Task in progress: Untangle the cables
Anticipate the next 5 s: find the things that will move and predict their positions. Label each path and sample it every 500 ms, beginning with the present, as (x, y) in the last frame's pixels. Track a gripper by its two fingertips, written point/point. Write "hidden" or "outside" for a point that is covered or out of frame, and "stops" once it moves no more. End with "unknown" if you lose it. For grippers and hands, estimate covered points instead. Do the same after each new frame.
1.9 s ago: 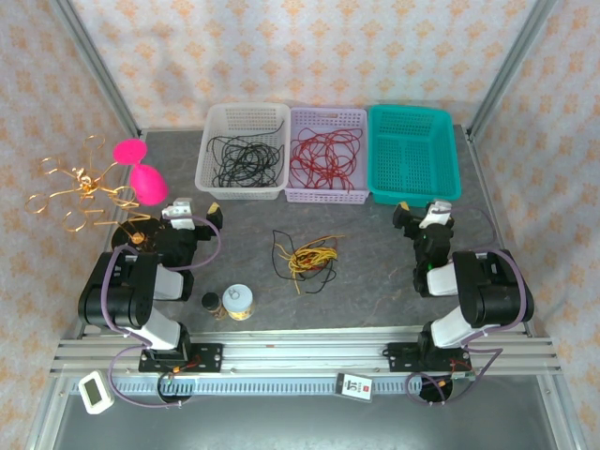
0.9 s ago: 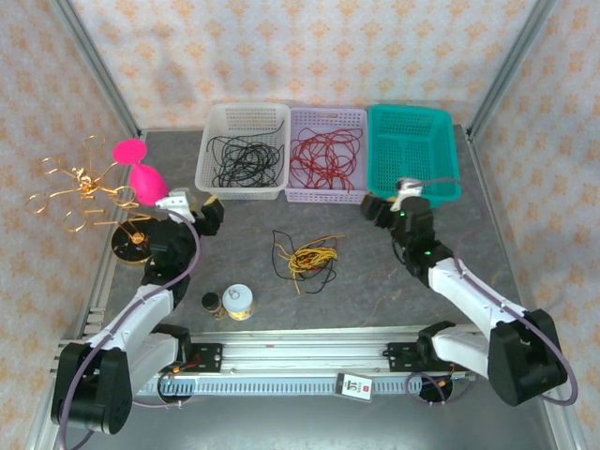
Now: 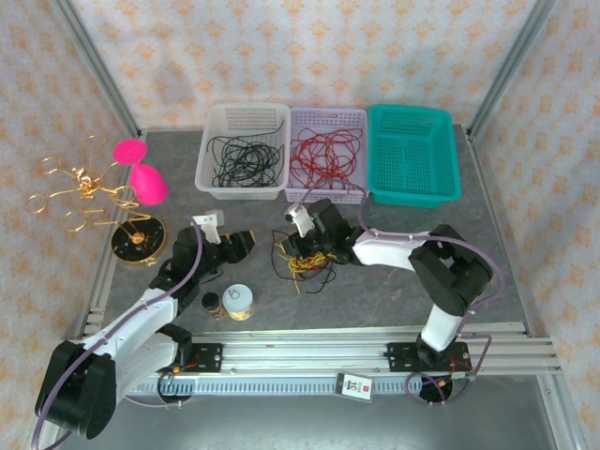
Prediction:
long black cable: (294, 260) (291, 244) (293, 242) (296, 241) (297, 240) (294, 240) (294, 239) (288, 227) (281, 215) (274, 191) (265, 149)
short black cable: (320, 270) (315, 268) (310, 266) (313, 265) (313, 266) (309, 267) (314, 265) (304, 260) (294, 254) (291, 255) (300, 266)
yellow cable bundle: (307, 260) (303, 254) (301, 252) (304, 250) (306, 251) (308, 252) (312, 249) (301, 245) (291, 240) (286, 240) (290, 249)
long red cable: (311, 262) (307, 258) (305, 256) (307, 254) (308, 255) (310, 257) (314, 253) (300, 246) (287, 239) (280, 239) (283, 247)
short red cable: (312, 266) (308, 262) (307, 260) (310, 258) (311, 259) (313, 260) (316, 256) (303, 249) (290, 243) (283, 243) (286, 251)
robot's left gripper: (239, 235)/(252, 233) (273, 235)/(285, 239) (284, 221)/(284, 221) (281, 212)/(289, 217) (286, 220)/(291, 223) (284, 214)/(296, 222) (275, 212)/(290, 224) (288, 206)/(288, 206) (282, 182)/(282, 183) (272, 123)/(273, 123) (241, 63)/(242, 63)
robot's right gripper: (283, 244)/(286, 241) (286, 219)/(287, 219) (296, 213)/(296, 213) (303, 206)/(303, 206) (299, 215)/(299, 215) (299, 214)/(299, 214) (304, 211)/(304, 211) (302, 210)/(306, 206) (299, 225)/(306, 222) (308, 230)/(312, 229) (320, 231)/(326, 230)

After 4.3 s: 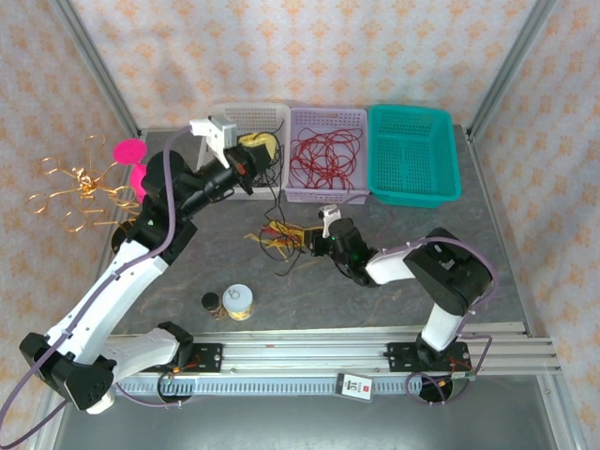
long black cable: (277, 208) (269, 166) (263, 136) (261, 126) (247, 108) (225, 84) (236, 82) (242, 113) (247, 144) (250, 153) (251, 157)
short black cable: (288, 251) (297, 262) (302, 268) (302, 269) (306, 271) (312, 275) stops
yellow cable bundle: (284, 237) (288, 245) (290, 251) (288, 253) (289, 257) (292, 261) (292, 259) (293, 257) stops
long red cable: (278, 235) (281, 244) (283, 249) (282, 250) (284, 252) (286, 256) (286, 254) stops
short red cable: (282, 239) (285, 248) (287, 254) (286, 255) (290, 257) (296, 262) stops
robot's left gripper: (273, 138)/(273, 138) (256, 91)/(257, 91) (233, 33)/(234, 33) (233, 31)/(234, 32) outside outside outside (211, 35)/(211, 35) (230, 123)/(230, 123) (219, 145)/(238, 141) (210, 147)/(239, 144)
robot's right gripper: (306, 231)/(311, 230) (318, 234)/(323, 233) (306, 227)/(316, 222) (256, 199)/(268, 188) (266, 224)/(271, 221) (285, 234)/(297, 229) (283, 228)/(295, 222) (300, 227)/(314, 222) (318, 232)/(331, 230) (324, 242)/(334, 241) (316, 278)/(326, 277)

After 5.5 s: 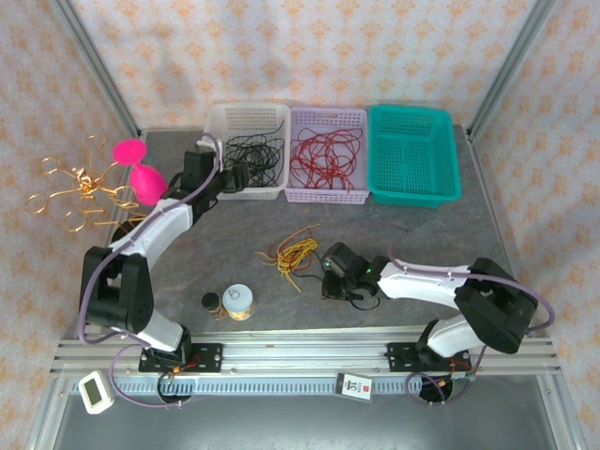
short black cable: (312, 274) (317, 258) (320, 242) (310, 231) (301, 219) (293, 202) (287, 179) (282, 155) (271, 132) (254, 110) (244, 109)
robot's left gripper: (216, 171)/(242, 170) (245, 190)/(268, 196) (295, 224)/(305, 242) (313, 228)/(317, 242) (308, 209)/(308, 209) (299, 189)/(299, 190) (297, 187)/(297, 187) (294, 171)/(294, 172) (271, 110)/(272, 110) (245, 89)/(245, 89) (243, 115)/(244, 115)
robot's right gripper: (326, 290)/(333, 290) (331, 265)/(331, 265) (335, 235)/(335, 235) (327, 230)/(327, 230) (330, 213)/(349, 212) (296, 243)/(308, 232) (279, 229)/(287, 222) (285, 233)/(289, 231) (292, 228)/(294, 227) (297, 221)/(306, 218) (317, 239)/(324, 238)

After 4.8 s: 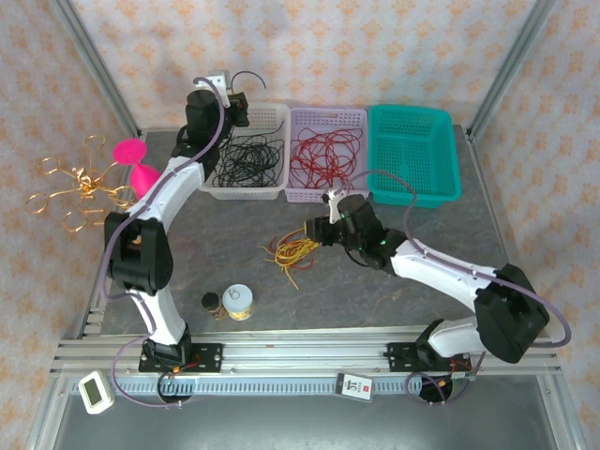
short black cable: (243, 98) (247, 126) (250, 155) stops
yellow cable bundle: (293, 250) (293, 250) (293, 250) (293, 251) (292, 252) (294, 252) (301, 248) (302, 247) (302, 247) (305, 242) (311, 224)
long red cable: (288, 247) (288, 247) (288, 247) (288, 247) (288, 248) (290, 249) (297, 249) (298, 248) (299, 248) (303, 242) (316, 221)
short red cable: (299, 258) (299, 258) (299, 258) (299, 258) (298, 258) (300, 257) (307, 254) (308, 253) (309, 253) (311, 247) (318, 226)
robot's left gripper: (240, 94)/(240, 93) (242, 136)/(252, 134) (222, 143)/(236, 141) (236, 200)/(250, 201) (233, 209)/(248, 210) (258, 223)/(270, 227) (295, 219)/(300, 226) (290, 221)/(296, 227) (286, 226)/(292, 232) (285, 227)/(292, 234) (295, 203)/(303, 215)
robot's right gripper: (308, 224)/(317, 221) (319, 257)/(325, 257) (312, 262)/(318, 262) (305, 258)/(312, 261) (311, 266)/(315, 268) (322, 244)/(322, 244) (321, 216)/(321, 216) (321, 254)/(331, 255) (319, 252)/(329, 253) (325, 243)/(325, 243) (322, 205)/(322, 205)

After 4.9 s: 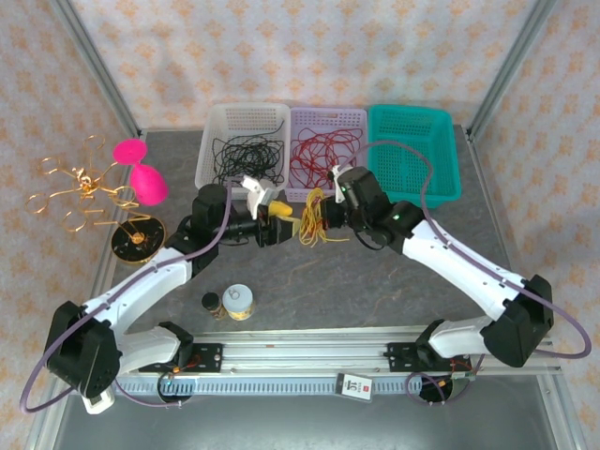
yellow cable bundle: (312, 220) (307, 238) (311, 245) (322, 231) (317, 234) (313, 238) (309, 242) (302, 240) (295, 231) (293, 236) (299, 251)
long red cable: (316, 218) (314, 231) (317, 235) (323, 216) (320, 219) (317, 222) (313, 225) (302, 224) (290, 211) (288, 198) (303, 209)
short red cable: (319, 223) (313, 235) (315, 243) (334, 236) (328, 239) (323, 242) (318, 245) (300, 243) (285, 234) (281, 242) (300, 265)
robot's left gripper: (291, 210)/(300, 222) (308, 203)/(313, 219) (312, 213)/(314, 229) (309, 230)/(309, 231) (299, 220)/(305, 237) (300, 185)/(309, 200) (306, 208)/(307, 209) (307, 207)/(308, 207) (301, 171)/(301, 172) (290, 139)/(291, 140) (304, 170)/(304, 171)
robot's right gripper: (324, 206)/(324, 206) (316, 215)/(316, 215) (315, 217)/(315, 217) (325, 186)/(325, 186) (326, 182)/(326, 182) (316, 204)/(316, 204) (314, 204)/(314, 204) (301, 215)/(306, 213) (309, 227)/(314, 227) (327, 240)/(333, 239) (314, 236)/(332, 224)

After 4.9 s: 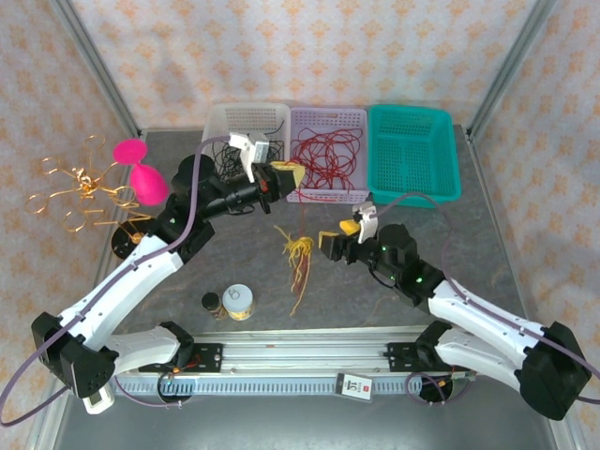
yellow cable bundle: (298, 253) (303, 242) (305, 240) (307, 238) (311, 240) (316, 242) stops
long red cable: (303, 212) (305, 200) (292, 161) (280, 122) (307, 127) (330, 115) (331, 119) (328, 153) (329, 158) stops
short red cable: (300, 267) (300, 256) (297, 251) stops
robot's left gripper: (303, 168)/(303, 168) (308, 172)/(309, 173) (307, 138)/(308, 138) (276, 69)/(277, 70) (290, 65)/(291, 66) (325, 45)/(325, 46) (328, 61)/(329, 61) (324, 138)/(328, 138) (303, 147)/(318, 148) (281, 195)/(291, 197) (275, 259)/(283, 256)
robot's right gripper: (321, 234)/(340, 224) (291, 207)/(308, 201) (312, 235)/(322, 233) (316, 240)/(329, 239) (319, 235)/(340, 231) (337, 231)/(360, 228) (352, 239)/(375, 239) (350, 243)/(368, 245) (328, 218)/(344, 221) (327, 216)/(340, 219) (333, 234)/(344, 235)

